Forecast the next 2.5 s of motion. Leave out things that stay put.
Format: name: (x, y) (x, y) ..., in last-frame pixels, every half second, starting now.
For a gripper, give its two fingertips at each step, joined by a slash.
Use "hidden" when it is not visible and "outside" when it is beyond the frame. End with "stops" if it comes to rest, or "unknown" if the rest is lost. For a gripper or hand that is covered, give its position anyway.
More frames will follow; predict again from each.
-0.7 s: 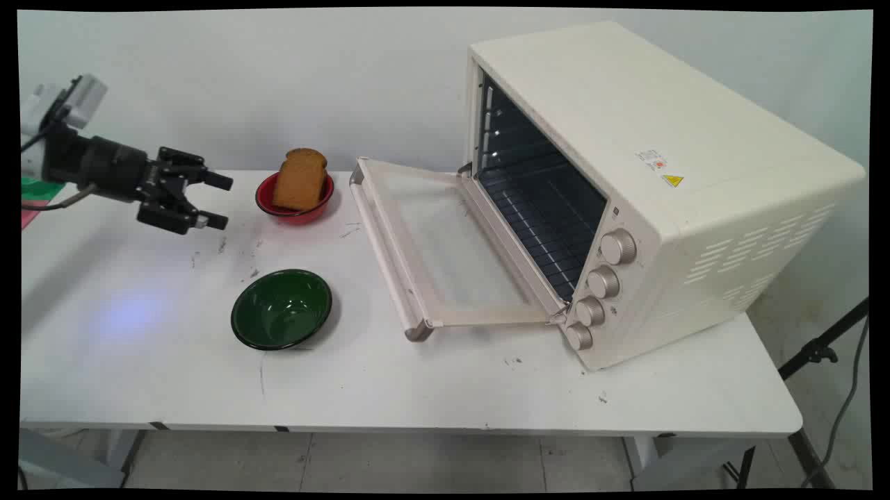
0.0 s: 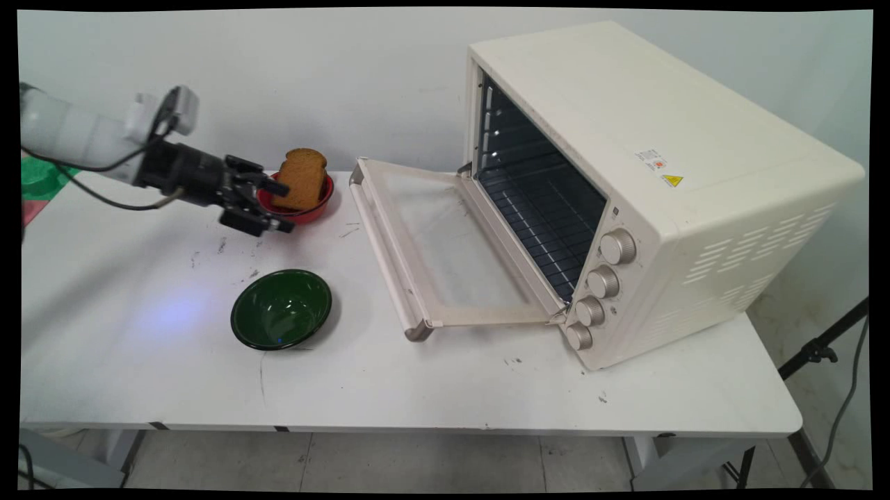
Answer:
glass oven door: (453, 246) (453, 246) (453, 246) (459, 238) (468, 224) (477, 210)
black robot gripper: (288, 190)/(292, 228) (319, 205)/(322, 230) (349, 220)/(352, 232) (374, 213)/(376, 220) (394, 190)/(395, 198) (415, 167)/(415, 175)

